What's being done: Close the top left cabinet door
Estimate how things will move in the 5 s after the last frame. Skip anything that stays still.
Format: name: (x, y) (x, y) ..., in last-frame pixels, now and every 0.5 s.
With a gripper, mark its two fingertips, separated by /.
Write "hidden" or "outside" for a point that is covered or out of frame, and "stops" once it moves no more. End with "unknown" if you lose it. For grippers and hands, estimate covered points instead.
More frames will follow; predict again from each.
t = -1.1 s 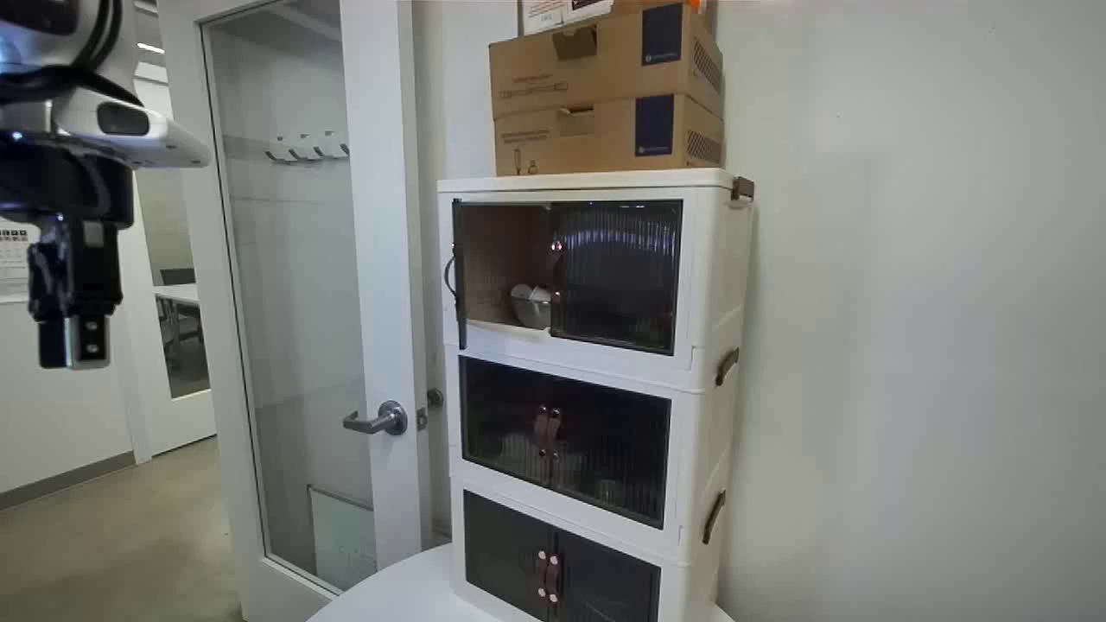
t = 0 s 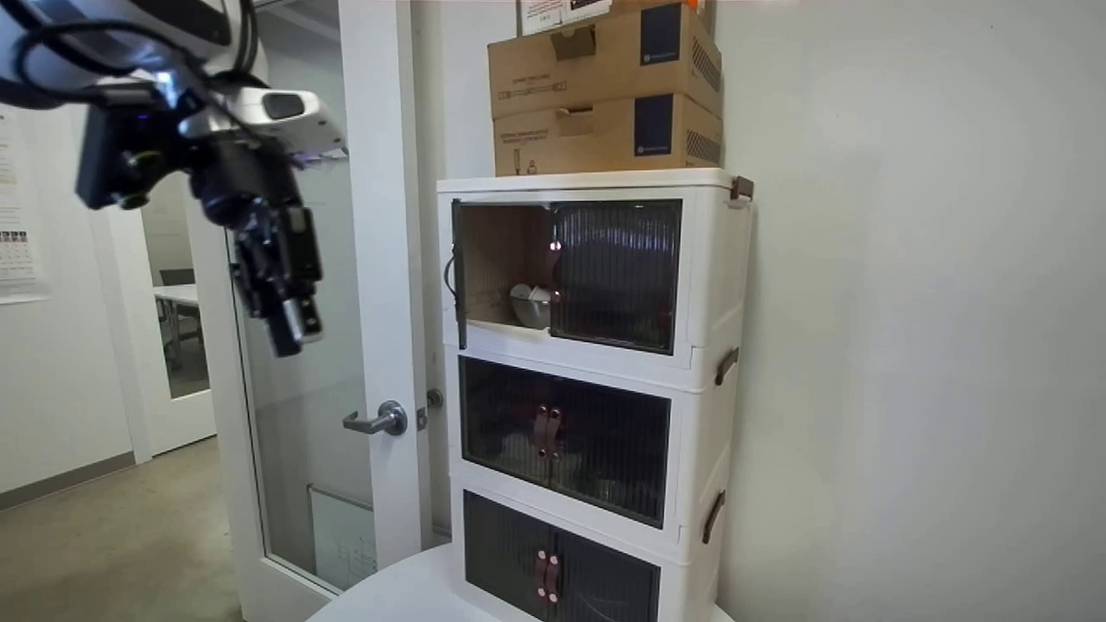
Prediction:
dark translucent cabinet door: (458, 271) (458, 271) (458, 271) (460, 271) (484, 269) (501, 268) (504, 267) (507, 266) (512, 266) stops
gripper: (318, 339)/(296, 353) (444, 284)/(444, 285) (417, 300)/(415, 300) (445, 337)/(442, 338) (481, 336)/(480, 339) (521, 260)/(520, 263) (531, 241)/(530, 245) (532, 247)/(530, 250) (531, 275)/(528, 277) (540, 286)/(537, 289) (545, 296)/(543, 299)

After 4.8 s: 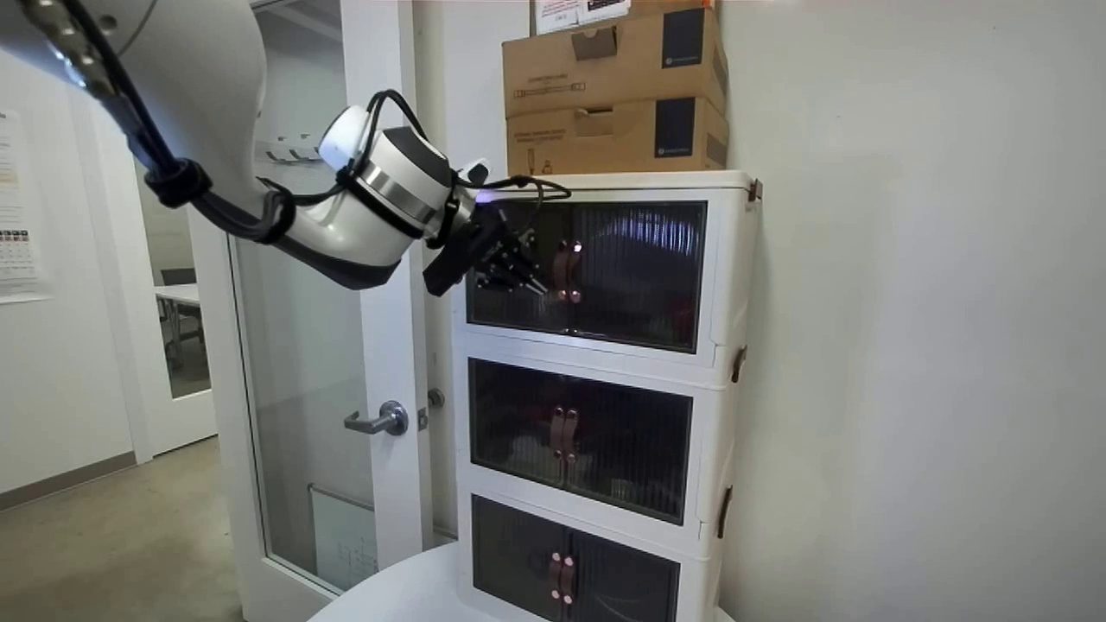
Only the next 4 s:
gripper: (547, 289)/(545, 291) (547, 323)/(544, 324) (559, 327)/(557, 328) (551, 335)/(548, 336) (485, 403)/(482, 402) (424, 390)/(421, 389) (357, 378)/(356, 378) (207, 280)/(192, 295) (162, 172)/(114, 210)

